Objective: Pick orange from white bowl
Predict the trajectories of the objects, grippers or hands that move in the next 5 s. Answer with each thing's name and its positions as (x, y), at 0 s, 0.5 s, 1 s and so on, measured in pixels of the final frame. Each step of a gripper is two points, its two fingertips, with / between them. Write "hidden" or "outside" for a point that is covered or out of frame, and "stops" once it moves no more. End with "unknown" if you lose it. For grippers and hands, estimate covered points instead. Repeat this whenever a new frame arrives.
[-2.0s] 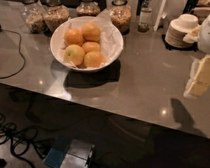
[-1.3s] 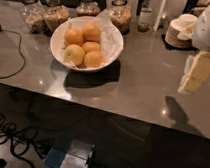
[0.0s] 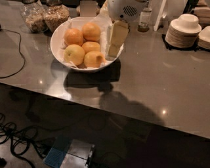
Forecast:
robot gripper: (111, 58)/(101, 14) (90, 55)/(81, 12) (84, 53)/(75, 12) (84, 51)/(76, 11) (88, 48)/(83, 10) (90, 46)/(86, 11) (95, 50)/(90, 17) (96, 50)/(91, 22) (96, 49)/(91, 20) (95, 49)/(90, 20) (95, 49)/(91, 22)

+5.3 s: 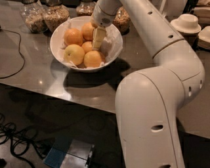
robot gripper: (95, 50)/(92, 23) (95, 51)/(93, 25) (95, 52)/(95, 26) (94, 45)/(95, 25) (93, 39)/(96, 23) (97, 32)/(96, 25) (98, 30)/(96, 26) (97, 30)/(95, 26) (94, 35)/(96, 22) (91, 42)/(98, 15) (89, 44)/(96, 16)

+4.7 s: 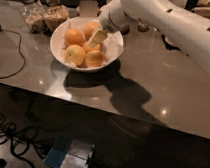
orange: (93, 31) (93, 31) (92, 31) (89, 31) (90, 31) (90, 31) (90, 31) (89, 31) (89, 31) (87, 31) (86, 31)
deep-coloured orange: (73, 38) (73, 38) (73, 38) (73, 40) (73, 40) (73, 40) (73, 40) (73, 40) (73, 40) (71, 41) (70, 42)
yellowish orange: (75, 55) (75, 55) (75, 55) (80, 56) stops
orange: (95, 59) (95, 59) (96, 59) (102, 57) stops
robot gripper: (90, 46)/(98, 12) (89, 42)/(95, 17) (90, 38)/(93, 23) (89, 43)/(95, 19) (89, 42)/(95, 20) (89, 40)/(94, 22) (88, 40)/(94, 22) (86, 40)/(92, 22) (84, 40)/(91, 22) (83, 40)/(90, 21) (82, 41)/(90, 20)

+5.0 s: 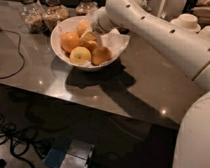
robot gripper: (82, 41)/(90, 20) (82, 41)/(90, 20) (82, 39)/(90, 21) (81, 38)/(89, 22) (81, 38)/(89, 22) (92, 31)/(95, 24) (102, 24)/(102, 21) (103, 18)/(102, 15) (98, 14)/(99, 10) (94, 16)/(95, 10) (90, 22)/(92, 14)

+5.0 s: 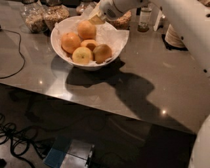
orange: (87, 30) (87, 30) (87, 30) (87, 30) (87, 30) (87, 30) (87, 30) (86, 30) (86, 30) (84, 30) (83, 30)
yellowish orange: (83, 56) (83, 56) (83, 56) (83, 56) (83, 56) (83, 56) (83, 56) (83, 56) (84, 56) (88, 56) (89, 56)
orange: (102, 53) (102, 53) (102, 53) (102, 53) (102, 53) (102, 53) (102, 53) (103, 53) (103, 53) (105, 51) (105, 50)
robot gripper: (90, 22)/(92, 14) (83, 35)/(93, 10) (80, 39)/(93, 11) (80, 39)/(92, 14) (82, 38)/(92, 16) (84, 37)/(93, 18) (84, 39)/(93, 20) (83, 40)/(92, 21) (81, 41)/(91, 22) (79, 40)/(88, 22) (78, 39)/(87, 23)

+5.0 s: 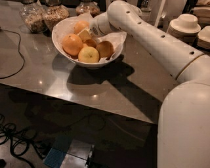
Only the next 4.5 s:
orange: (83, 30) (90, 25) (101, 17) (111, 7) (119, 1) (124, 2) (124, 9) (113, 21) (104, 43) (98, 61)
robot gripper: (78, 39)/(87, 23) (84, 35)/(92, 18) (94, 29)/(104, 10) (104, 20)/(113, 2) (115, 17)/(118, 0) (124, 21)/(119, 0) (127, 30)/(117, 0) (116, 46)/(106, 3) (108, 68)/(96, 23) (103, 85)/(90, 42)

